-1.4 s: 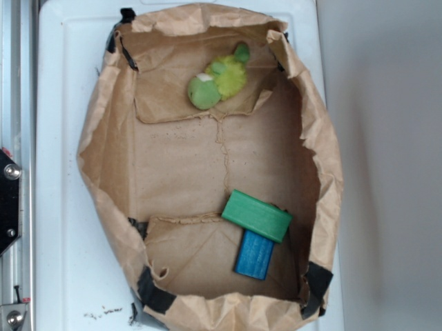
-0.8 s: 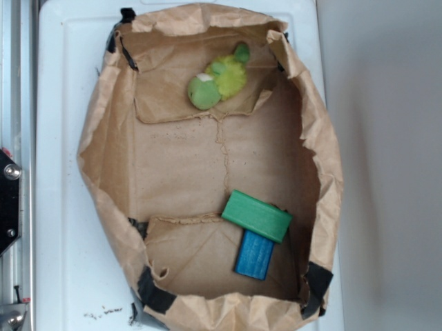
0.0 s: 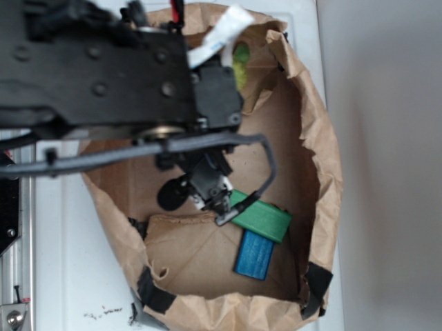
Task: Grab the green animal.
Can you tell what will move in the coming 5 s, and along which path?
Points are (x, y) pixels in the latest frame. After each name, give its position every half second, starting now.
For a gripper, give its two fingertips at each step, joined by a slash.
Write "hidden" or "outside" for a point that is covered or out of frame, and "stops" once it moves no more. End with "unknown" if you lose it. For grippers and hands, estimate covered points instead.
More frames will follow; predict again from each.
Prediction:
green plush animal: (218, 79) hidden (218, 79) (218, 79) (218, 79) (220, 81) (226, 91) (218, 99) (201, 106) (184, 112) (170, 126)
green rectangular block: (256, 216) (256, 216) (256, 216) (256, 216) (256, 216) (254, 212) (246, 192) (242, 183) stops
robot's right gripper: (188, 97)/(225, 165) (233, 87)/(265, 149) (227, 45)/(261, 105) (213, 31)/(255, 84) (219, 39)/(259, 90) (218, 39)/(259, 90) (234, 35)/(275, 77) (205, 60)/(239, 90) (240, 49)/(261, 81) (222, 76)/(242, 117) (219, 108)/(226, 157)

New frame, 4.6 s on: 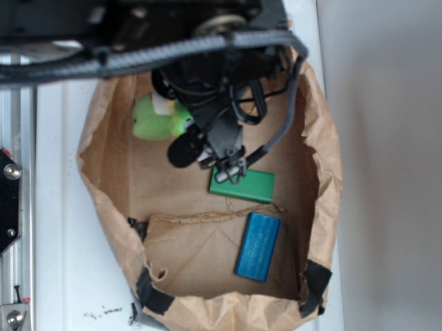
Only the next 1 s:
green plush animal: (181, 114) (167, 129) hidden
robot's right gripper: (221, 80)/(241, 123) (222, 116)/(226, 166) (216, 134)/(211, 187)

